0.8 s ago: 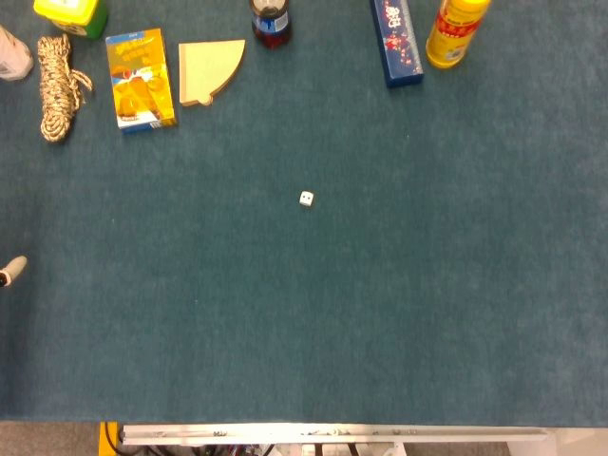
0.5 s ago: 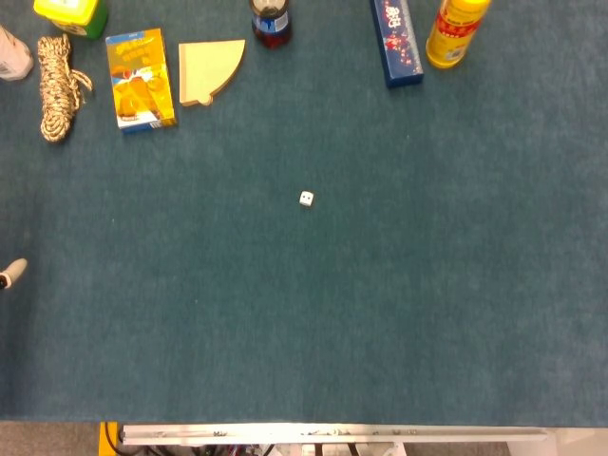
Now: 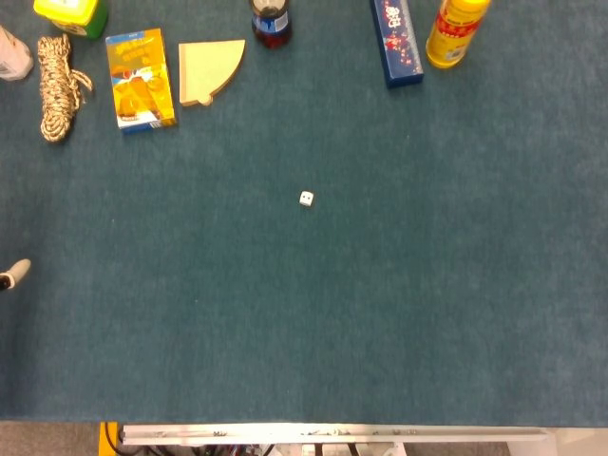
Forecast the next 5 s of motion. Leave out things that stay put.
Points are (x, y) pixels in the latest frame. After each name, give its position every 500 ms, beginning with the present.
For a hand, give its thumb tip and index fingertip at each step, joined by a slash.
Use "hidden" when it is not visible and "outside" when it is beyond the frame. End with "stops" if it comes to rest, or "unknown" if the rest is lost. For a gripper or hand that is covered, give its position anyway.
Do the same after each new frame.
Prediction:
small white die: (306, 199) (306, 199) (306, 199) (306, 199) (306, 199) (306, 199) (306, 199) (316, 199) (338, 200) (343, 200) (343, 203)
right robot hand: outside (498, 191)/(454, 142) (447, 188)/(402, 152) (386, 185)/(351, 173) (351, 186)/(324, 184) (330, 188)/(306, 186) (319, 194)/(297, 193) (328, 200)/(306, 198) (354, 201)/(330, 196) (364, 195)/(341, 190) (364, 198)/(342, 193)

